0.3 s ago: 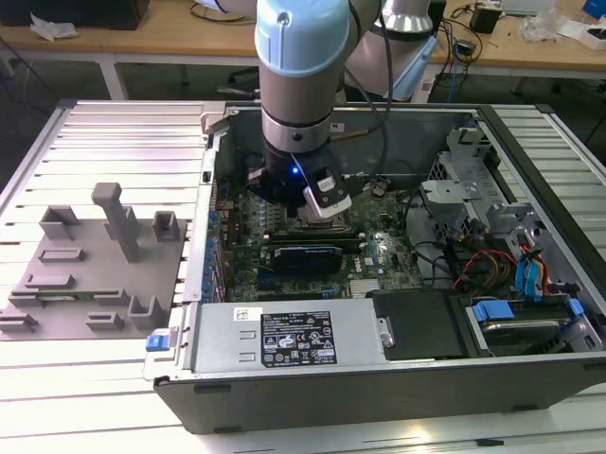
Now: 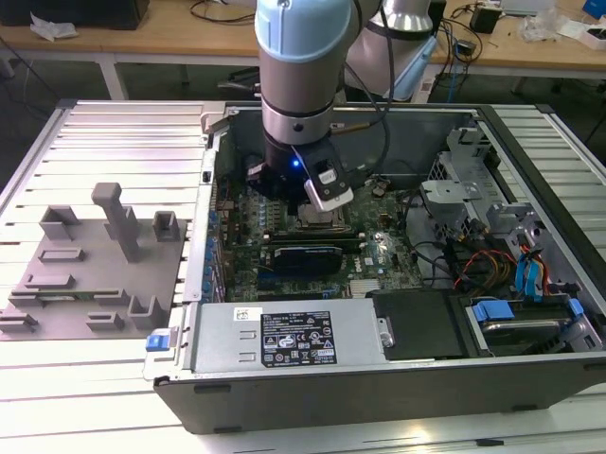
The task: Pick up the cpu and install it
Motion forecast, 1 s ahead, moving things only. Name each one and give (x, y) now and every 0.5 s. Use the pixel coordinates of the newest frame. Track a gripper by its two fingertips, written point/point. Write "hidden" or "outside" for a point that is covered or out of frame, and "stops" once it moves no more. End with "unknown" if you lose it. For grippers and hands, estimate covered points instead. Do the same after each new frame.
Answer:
gripper: (293, 213)/(293, 213) (299, 216)/(298, 216) (320, 208)/(320, 208)

